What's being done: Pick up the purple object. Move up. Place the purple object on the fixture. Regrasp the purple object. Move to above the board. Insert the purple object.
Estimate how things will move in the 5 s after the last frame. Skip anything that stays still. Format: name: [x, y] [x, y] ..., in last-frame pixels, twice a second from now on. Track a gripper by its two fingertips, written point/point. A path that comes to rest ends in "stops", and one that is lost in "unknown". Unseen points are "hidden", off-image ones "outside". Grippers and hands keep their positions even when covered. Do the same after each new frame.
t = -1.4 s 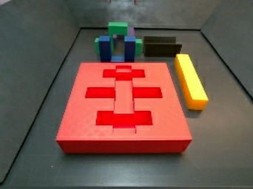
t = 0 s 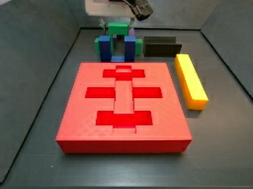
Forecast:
purple U-shaped block: [122, 33] [122, 33] [122, 33] [122, 33] [123, 33] [124, 33] [125, 29] [127, 20] [137, 19] [147, 13] [157, 8]
gripper: [127, 34]/[106, 33] [122, 36]/[101, 35] [119, 38]/[106, 38] [118, 39]/[108, 38] [118, 39]/[109, 38] [119, 37]/[110, 37] [119, 30]/[109, 30] [121, 23]/[111, 22] [132, 19]/[122, 19] [138, 14]/[128, 14] [146, 8]/[135, 9]

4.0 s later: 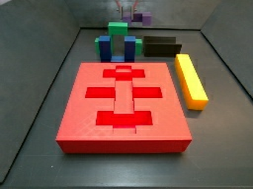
purple U-shaped block: [137, 19] [147, 13] [157, 8] [165, 8] [169, 15] [170, 23] [169, 32] [167, 34] [166, 36] [165, 37] [164, 38]
gripper: [132, 19]/[122, 19] [138, 14]/[128, 14] [146, 8]/[135, 9] outside [169, 4]/[156, 4] [167, 19]/[154, 19] [167, 27]/[154, 26] [164, 28]/[152, 27] [162, 33]/[151, 33] [169, 33]/[144, 33] [172, 21]/[145, 20]

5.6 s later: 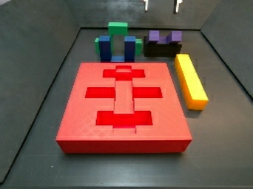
gripper: [175, 12]/[147, 11] [176, 28]/[150, 28] [176, 27]/[150, 26] [176, 26]/[151, 24] [175, 27]/[149, 26] [164, 25]/[137, 24] [161, 23]/[132, 22] [163, 22]/[134, 20] [168, 30]/[141, 27] [168, 34]/[142, 32] [167, 38]/[141, 38]

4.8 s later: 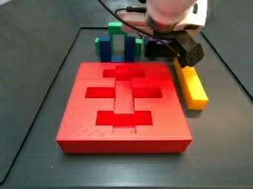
purple U-shaped block: [164, 38] [164, 38] [164, 37] [164, 33] [165, 27] [165, 23] hidden hidden hidden hidden [136, 4]
gripper: [167, 38]/[142, 37] [160, 38]/[148, 38] [158, 36]/[147, 36] [158, 36]/[146, 36] [157, 37]/[146, 36] outside outside outside outside outside outside

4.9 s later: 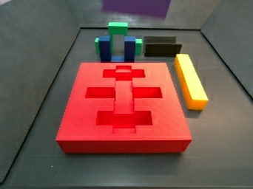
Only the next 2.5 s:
purple U-shaped block: [137, 1] [135, 16] [133, 41] [131, 71] [129, 97] [127, 100]
gripper: outside outside [119, 27]/[89, 24] [118, 66]/[90, 63] [117, 83]/[92, 81] [116, 88]/[92, 86]

